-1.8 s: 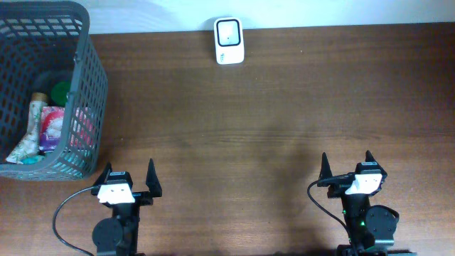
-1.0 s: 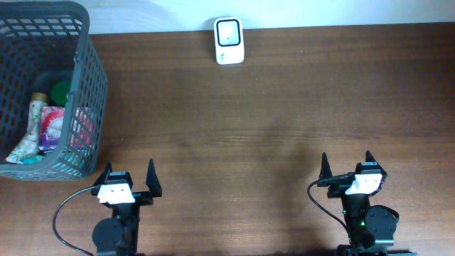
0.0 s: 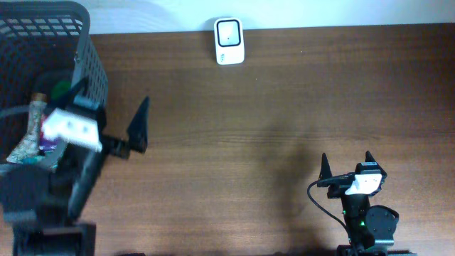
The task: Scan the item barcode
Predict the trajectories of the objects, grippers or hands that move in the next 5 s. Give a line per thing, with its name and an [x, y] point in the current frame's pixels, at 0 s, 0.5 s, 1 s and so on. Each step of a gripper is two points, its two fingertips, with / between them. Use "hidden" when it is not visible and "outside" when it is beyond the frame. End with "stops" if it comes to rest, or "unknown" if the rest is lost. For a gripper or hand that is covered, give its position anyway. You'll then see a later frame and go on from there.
red and purple packet: [65, 129] [65, 129] [68, 129] [70, 129] [62, 120] [86, 76] [186, 63] [273, 121] [276, 118] [281, 109] [281, 109]
jar with green lid: [64, 94] [64, 94] hidden hidden hidden [74, 90] stops
robot's left gripper: [91, 86]/[146, 104] outside/[26, 33] [28, 116]/[52, 92] [57, 126]/[78, 107] [71, 124]/[76, 120] outside [244, 59]/[244, 59] [242, 90]/[274, 96] [260, 126]/[273, 126] [248, 88]/[270, 90] [9, 76]/[44, 52]

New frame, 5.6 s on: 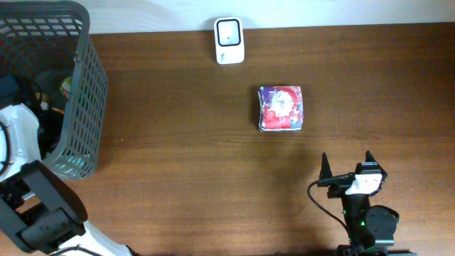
mint green pouch: [70, 159] [39, 126] [77, 88] [186, 77] [251, 119] stops
small teal tissue pack: hidden hidden [47, 154] [47, 154] [47, 154] [47, 154] hidden hidden [82, 21] [219, 93] [220, 103]
robot's left gripper: [43, 157]/[62, 129] [63, 161]/[63, 160] [1, 69]/[1, 68] [223, 77]/[224, 77] [237, 99]/[249, 102] [29, 71]/[74, 52] [38, 143]/[63, 121] [58, 157]/[58, 157] [81, 32]/[81, 32] [226, 90]/[226, 90] [209, 71]/[227, 71]

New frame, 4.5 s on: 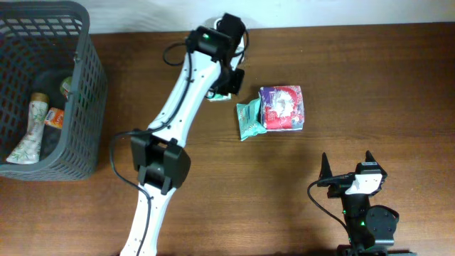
small teal tissue pack: [219, 93] [220, 103] [221, 107] [221, 107] [221, 107] [221, 107] [221, 107] [221, 107] [221, 107] hidden hidden
small orange tissue pack: [57, 119] [57, 119] [57, 119] [57, 119] [57, 119] [57, 119] [57, 119] [57, 119] [144, 45] [191, 71] [222, 126]
robot's left gripper: [226, 90]/[226, 90] [209, 71]/[227, 71] [71, 39]/[118, 33] outside/[24, 72] [39, 118]/[67, 110] [52, 121]/[74, 122] [50, 114]/[75, 115] [67, 114]/[67, 114] [97, 18]/[97, 18] [208, 107]/[208, 107] [226, 117]/[243, 122]

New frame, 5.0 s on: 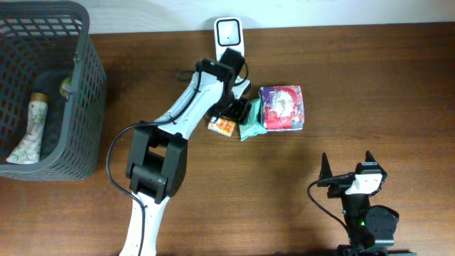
white tube with gold cap: [32, 131] [32, 131] [32, 131] hidden hidden [98, 39] [157, 69] [196, 107] [197, 110] stops
robot's left gripper: [226, 117]/[243, 122] [126, 44]/[165, 44] [5, 84]/[48, 73] [18, 123]/[55, 122] [36, 128]/[42, 127] [29, 58]/[29, 58] [175, 54]/[176, 54] [193, 104]/[195, 104] [144, 39]/[182, 32] outside/[30, 38] [39, 97]/[64, 73]

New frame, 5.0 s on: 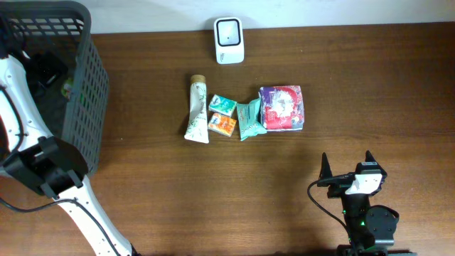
jar with green lid: [75, 91] [73, 85] [73, 83] [78, 95] [82, 102] [83, 104] [85, 107] [82, 106] [59, 91] [37, 77] [47, 76]
grey plastic basket: [47, 90] [43, 83] [43, 85] [48, 98] [51, 107] [52, 110] [53, 113] stops
robot's left gripper: [39, 97]/[64, 73] [63, 111]/[78, 96] [33, 143]/[33, 143] [54, 164]/[54, 164] [61, 137]/[61, 137] [66, 180]/[66, 180] [50, 129]/[70, 92] [52, 119]/[70, 86] [66, 127]/[84, 100] [74, 140]/[87, 123] [38, 54]/[57, 32]

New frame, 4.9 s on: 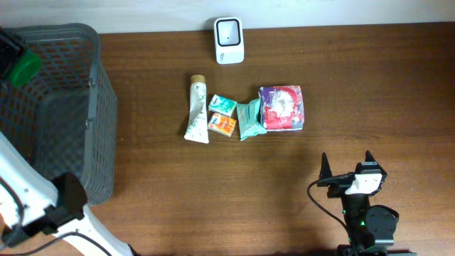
jar with green lid: [19, 65] [158, 119] [269, 162] [268, 160] [267, 160] [266, 159] [267, 160] [268, 162] [265, 160] [265, 152] [282, 153]
robot's left gripper: [10, 70]/[26, 46] [245, 111]/[269, 112] [252, 157]/[283, 169] [224, 100]/[264, 106] [22, 164]/[66, 126] [1, 166]/[31, 121] stops
robot's right gripper: [326, 154]/[365, 153] [326, 154]/[365, 153] [326, 154]/[365, 153] [326, 154]/[365, 153] [326, 154]/[365, 153] [311, 180]/[339, 149] [304, 142]/[332, 120] [259, 154]/[293, 166] [249, 169]/[277, 176] [250, 157]/[271, 159] [273, 146]/[306, 152]

